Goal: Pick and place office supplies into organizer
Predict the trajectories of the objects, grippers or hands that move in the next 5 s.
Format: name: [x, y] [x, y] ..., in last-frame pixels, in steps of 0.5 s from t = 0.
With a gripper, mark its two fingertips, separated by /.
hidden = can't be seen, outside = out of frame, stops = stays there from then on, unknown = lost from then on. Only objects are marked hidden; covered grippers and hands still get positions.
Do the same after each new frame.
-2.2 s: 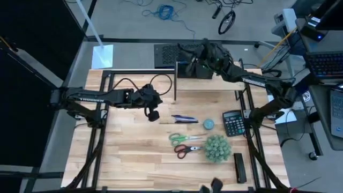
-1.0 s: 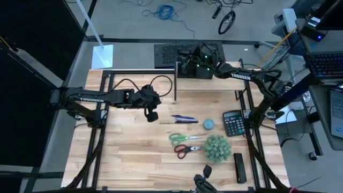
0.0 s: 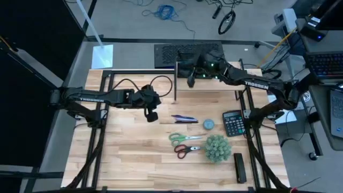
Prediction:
black pen: [186, 122] [186, 122] [186, 122] [186, 122] [186, 122] [186, 119] [188, 95] [187, 60] [184, 48] [180, 54] [181, 58]
right gripper: [178, 71]/[179, 64] [180, 99]/[180, 92] [182, 122]/[182, 116] [183, 124]/[183, 120] [183, 123]/[183, 121] [183, 120]/[183, 118] [181, 94]/[181, 92] [183, 58]/[184, 56] [182, 47]/[183, 45] [178, 54]/[180, 51] [178, 57]/[180, 52]

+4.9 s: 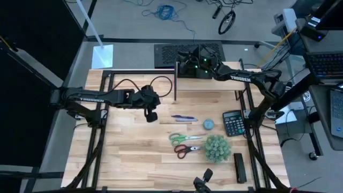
light grey pen: [186, 120] [186, 120] [186, 120] [186, 120] [186, 120] [186, 120] [185, 108] [186, 69] [183, 49] [181, 55] [180, 57]
right gripper: [178, 56]/[180, 52] [180, 59]/[183, 53] [182, 100]/[183, 92] [183, 119]/[182, 113] [183, 120]/[183, 116] [184, 120]/[184, 118] [182, 109]/[182, 107] [184, 70]/[185, 68] [182, 50]/[183, 48] [180, 56]/[181, 53] [178, 58]/[180, 55]

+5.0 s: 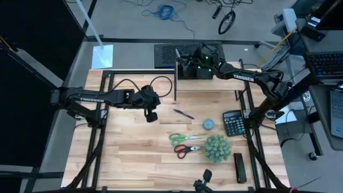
dark blue pen: [184, 114] [184, 114] [184, 114] [184, 114] [184, 114] [184, 114] [184, 108] [187, 83] [186, 61] [182, 55] [179, 54]
right gripper: [178, 58]/[180, 55] [177, 60]/[178, 54] [180, 85]/[180, 77] [180, 103]/[181, 96] [181, 115]/[182, 109] [181, 115]/[183, 111] [182, 108]/[183, 106] [184, 83]/[186, 81] [183, 61]/[185, 59] [180, 55]/[181, 53] [178, 55]/[179, 53]

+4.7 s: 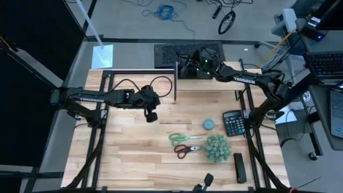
right gripper: [179, 57]/[180, 55] [178, 54]/[179, 52] [178, 54]/[179, 52] [178, 56]/[179, 53] [177, 60]/[179, 54] [177, 77]/[179, 69] [178, 113]/[178, 105] [178, 131]/[176, 123] [178, 141]/[175, 134] stops

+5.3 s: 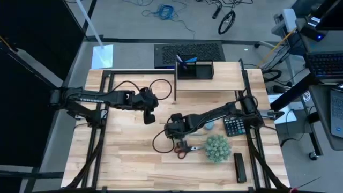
green scissors: [183, 136] [182, 112] [184, 62] [190, 39] [189, 38] [188, 43] [187, 48] [185, 53] stops
right gripper: [178, 138]/[177, 133] [175, 112]/[175, 108] [182, 61]/[184, 57] [189, 38]/[192, 35] [187, 37]/[191, 33] [185, 41]/[189, 37] [183, 47]/[188, 42] [182, 53]/[186, 47] [184, 58]/[192, 45] [186, 93]/[186, 82] [186, 131]/[184, 121]

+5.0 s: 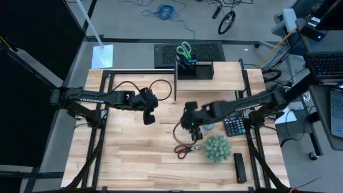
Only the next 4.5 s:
red and black scissors: [188, 150] [188, 150] [188, 150] hidden hidden [187, 148] [184, 136] [185, 105] [187, 70] [189, 41]
right gripper: [186, 131]/[184, 121] [184, 149]/[181, 140] [184, 152]/[181, 143] [184, 154]/[181, 146] [183, 153]/[182, 148] [182, 151]/[181, 147] [179, 139]/[178, 135] [181, 107]/[181, 103] [184, 70]/[186, 67] [186, 41]/[190, 38]

